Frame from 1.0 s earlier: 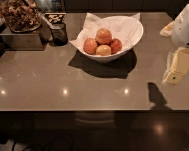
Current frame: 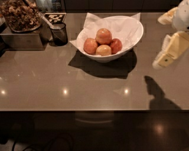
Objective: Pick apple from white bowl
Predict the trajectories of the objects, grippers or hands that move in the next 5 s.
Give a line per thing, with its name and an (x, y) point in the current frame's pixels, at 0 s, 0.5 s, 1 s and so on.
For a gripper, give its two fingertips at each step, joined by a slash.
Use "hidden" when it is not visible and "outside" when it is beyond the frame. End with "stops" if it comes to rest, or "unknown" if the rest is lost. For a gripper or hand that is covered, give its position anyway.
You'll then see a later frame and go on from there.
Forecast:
robot gripper with yellow fingers: (156, 65)/(159, 20) (148, 55)/(152, 13) (141, 52)/(149, 13) (130, 46)/(137, 11) (123, 42)/(130, 10) (117, 41)/(125, 12) (107, 40)/(116, 13) (106, 39)/(115, 15) (104, 35)/(108, 22) (102, 35)/(106, 23) (101, 38)/(106, 23)

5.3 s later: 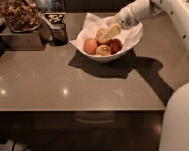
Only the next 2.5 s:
red-yellow apple: (104, 37) (104, 37) (104, 36) (104, 36) (106, 36) (105, 30)
robot gripper with yellow fingers: (101, 40)/(107, 23) (100, 41)/(106, 25) (99, 41)/(104, 28) (99, 40)/(102, 30) (100, 40)/(104, 29) (104, 31)/(105, 21)

